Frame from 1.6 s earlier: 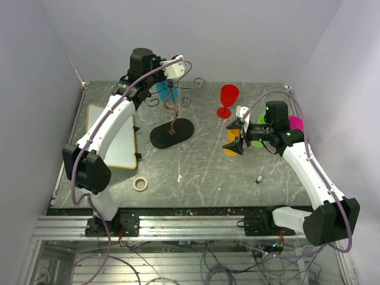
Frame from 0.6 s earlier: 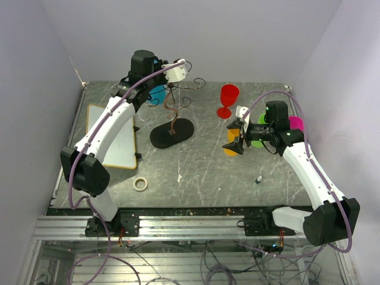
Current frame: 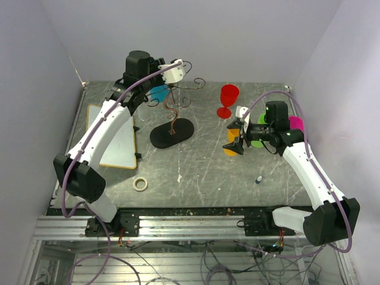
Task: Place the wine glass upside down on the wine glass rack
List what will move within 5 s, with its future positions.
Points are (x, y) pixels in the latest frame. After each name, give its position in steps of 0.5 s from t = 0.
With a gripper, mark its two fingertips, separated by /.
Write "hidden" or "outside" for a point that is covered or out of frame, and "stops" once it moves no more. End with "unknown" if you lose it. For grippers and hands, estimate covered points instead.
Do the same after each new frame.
orange wine glass: (235, 137) (235, 137) (235, 137) (235, 137) (235, 137) (236, 135) (236, 120) (235, 95) (230, 80) (225, 79) (224, 79)
robot's left gripper: (153, 65)/(157, 74) (149, 61)/(161, 80) (138, 69)/(158, 87) (130, 73)/(152, 89) (130, 74)/(152, 91) (129, 74)/(151, 91) (135, 72)/(157, 89) (156, 76)/(173, 87) (174, 69)/(187, 75) (188, 76)/(198, 79) (197, 82)/(199, 82)
robot's right gripper: (223, 146)/(227, 128) (224, 144)/(229, 125) (231, 132)/(243, 115) (238, 125)/(249, 116) (240, 128)/(246, 123) (241, 128)/(243, 126) (243, 115)/(244, 114) (247, 82)/(248, 81) (243, 67)/(244, 66) (239, 66)/(240, 65) (238, 66)/(239, 65)

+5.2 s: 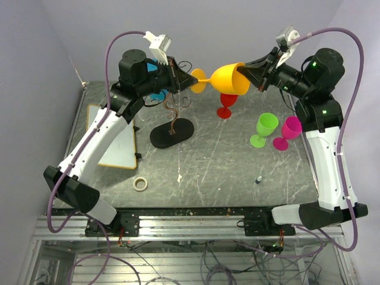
orange wine glass: (224, 80) (205, 73) (170, 41) (151, 27) (165, 31) (178, 46) (182, 64) (183, 66) (184, 74) (187, 80) (191, 85)
robot's left gripper: (198, 81)/(198, 81) (180, 72)/(180, 72) (137, 43)/(137, 43) (123, 21)/(123, 21) (138, 19)/(138, 19) (170, 32)/(170, 32) (175, 47)/(175, 47) (175, 49)/(175, 49) (178, 56)/(178, 56) (183, 61)/(183, 61) (190, 66)/(190, 66)
robot's right gripper: (238, 67)/(239, 66) (237, 80)/(252, 66) (243, 97)/(258, 83) (232, 132)/(242, 118) (232, 137)/(241, 122) (232, 137)/(240, 122) (232, 139)/(240, 124) (232, 139)/(239, 124) (232, 139)/(239, 124) (231, 143)/(238, 128) (231, 143)/(238, 128)

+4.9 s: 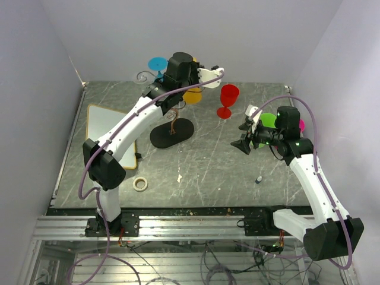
robot's left gripper: (189, 65)/(189, 65) (192, 65)/(192, 65) (194, 64)/(194, 64) (193, 65)/(193, 65) (189, 63)/(189, 63) (188, 66)/(188, 66) (187, 65)/(188, 68) (186, 67)/(188, 73) (183, 66)/(187, 75) (181, 69)/(188, 82) (162, 80)/(177, 101)
robot's right gripper: (231, 143)/(238, 128) (231, 143)/(239, 127) (230, 145)/(240, 125) (230, 145)/(241, 125) (230, 145)/(241, 125) (231, 145)/(241, 125) (231, 145)/(241, 126) (231, 145)/(241, 126) (231, 145)/(241, 126) (235, 140)/(247, 122) (248, 125)/(268, 113)

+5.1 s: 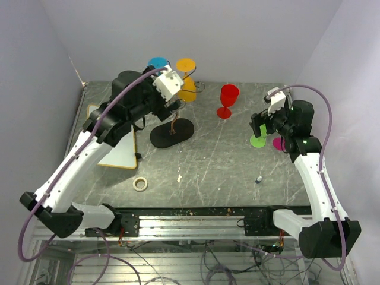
green wine glass: (264, 129) (264, 129) (264, 129) (264, 129) (264, 129) (264, 127) (262, 122) (256, 110) (247, 96) (243, 85) (240, 84)
robot's left gripper: (158, 81)/(174, 102) (125, 86)/(147, 103) (122, 93)/(143, 110) (123, 95)/(144, 113) (124, 96)/(145, 113) (126, 101)/(146, 117) (125, 100)/(146, 115) (126, 93)/(148, 107) (153, 81)/(169, 91) (183, 81)/(195, 87) (205, 89)/(213, 91)
robot's right gripper: (250, 123)/(270, 111) (264, 117)/(283, 111) (271, 118)/(281, 115) (273, 120)/(280, 119) (274, 122)/(278, 121) (274, 121)/(275, 121) (274, 114)/(275, 113) (270, 102)/(271, 102) (265, 87)/(265, 86) (265, 72)/(266, 71) (261, 71)/(261, 70)

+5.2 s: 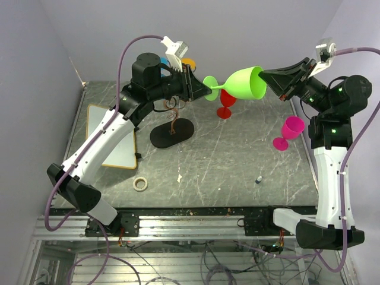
green wine glass: (239, 84) (240, 85) (236, 90) (220, 86) (192, 96) (168, 114) (160, 120) (162, 114) (162, 108) (157, 106) (153, 108)
robot's left gripper: (210, 91)/(212, 91) (210, 91)/(212, 92) (209, 90)/(209, 90) (186, 80)/(186, 80) (163, 80)/(163, 80) (142, 97)/(142, 97) (145, 100)/(145, 100) (155, 94)/(155, 94) (152, 90)/(152, 90) (146, 88)/(146, 88) (141, 89)/(141, 89)
robot's right gripper: (260, 72)/(261, 71) (261, 72)/(262, 72) (258, 80)/(262, 76) (253, 98)/(267, 82) (250, 124)/(263, 104) (239, 145)/(247, 128) stops

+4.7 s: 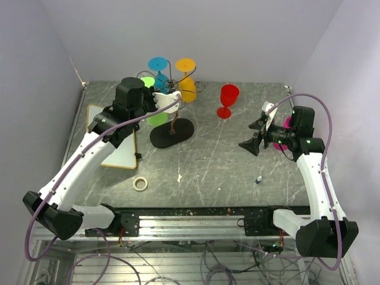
green wine glass: (154, 105) (152, 110) (153, 116) (157, 120) (154, 121) (153, 118) stops
robot's left gripper: (144, 88)/(144, 88) (140, 91)/(140, 91) (143, 98)/(143, 98) (148, 101)/(148, 101) (148, 100)/(149, 102) (150, 101)/(151, 106) (152, 104)/(153, 114) (151, 104)/(154, 123) (146, 98)/(156, 123) (143, 95)/(158, 119) (143, 95)/(158, 119)
robot's right gripper: (239, 144)/(248, 126) (239, 143)/(249, 126) (238, 145)/(248, 128) (238, 146)/(248, 129) (239, 145)/(248, 128) (239, 145)/(249, 128) (239, 145)/(249, 128) (239, 145)/(250, 128) (249, 132)/(264, 118) (285, 115)/(306, 113) (299, 124)/(313, 124)

